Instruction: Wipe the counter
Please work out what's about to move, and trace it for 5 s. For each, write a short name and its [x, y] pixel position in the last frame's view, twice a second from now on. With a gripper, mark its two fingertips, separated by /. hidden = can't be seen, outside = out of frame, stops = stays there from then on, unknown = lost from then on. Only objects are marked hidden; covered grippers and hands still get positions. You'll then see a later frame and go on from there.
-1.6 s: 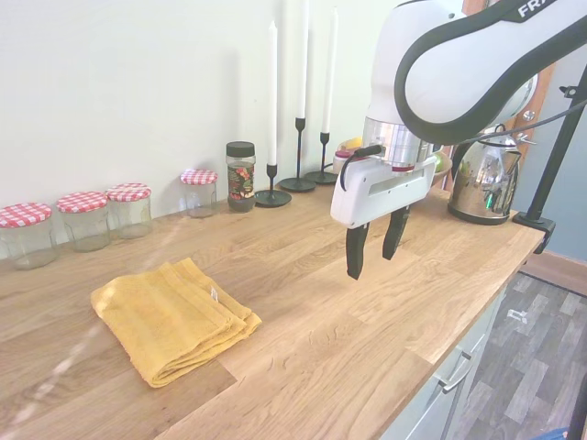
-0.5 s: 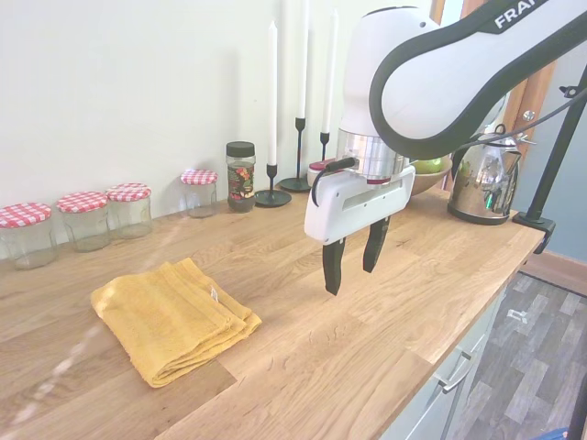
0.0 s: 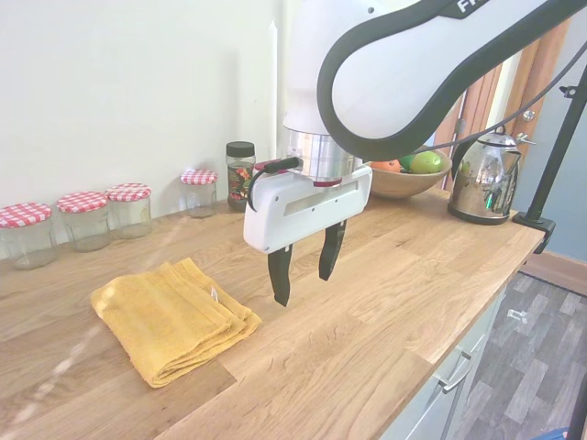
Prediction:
yellow folded towel: [172, 319] [172, 319] [172, 319] [172, 319] [172, 319] [173, 319] [173, 318] [176, 317] [177, 313] [190, 302] [229, 278]
robot gripper: [283, 306]/[324, 280] [250, 314]/[294, 285] [217, 321]/[264, 290] [187, 329]/[238, 295] [174, 339]/[226, 302] [167, 344]/[216, 305] [168, 344]/[207, 306] [175, 338]/[197, 308] [181, 333]/[193, 310] [194, 321]/[205, 300] [232, 296]/[243, 278]

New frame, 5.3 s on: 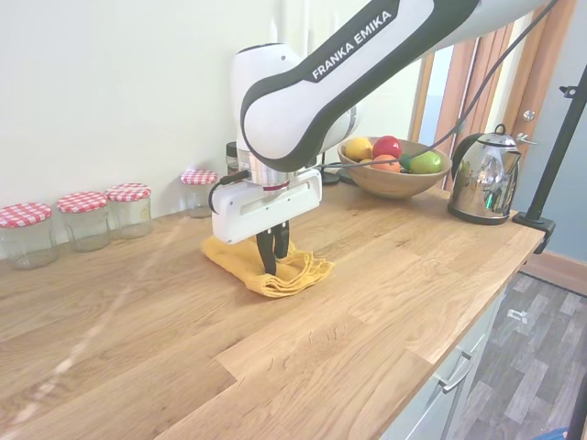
yellow folded towel: [266, 259] [325, 234] [330, 231] [336, 229] [341, 226] [304, 245] [261, 273] [215, 301] [184, 318] [180, 320] [174, 323]
robot gripper: [271, 276]/[281, 259] [332, 246]/[340, 232] [337, 243]/[345, 229] [342, 240]/[350, 226] [347, 236]/[355, 224] [311, 257]/[319, 242] [267, 289]/[276, 271] [220, 321]/[228, 300] [182, 339]/[190, 316] [177, 341]/[191, 316] [165, 347]/[202, 313]

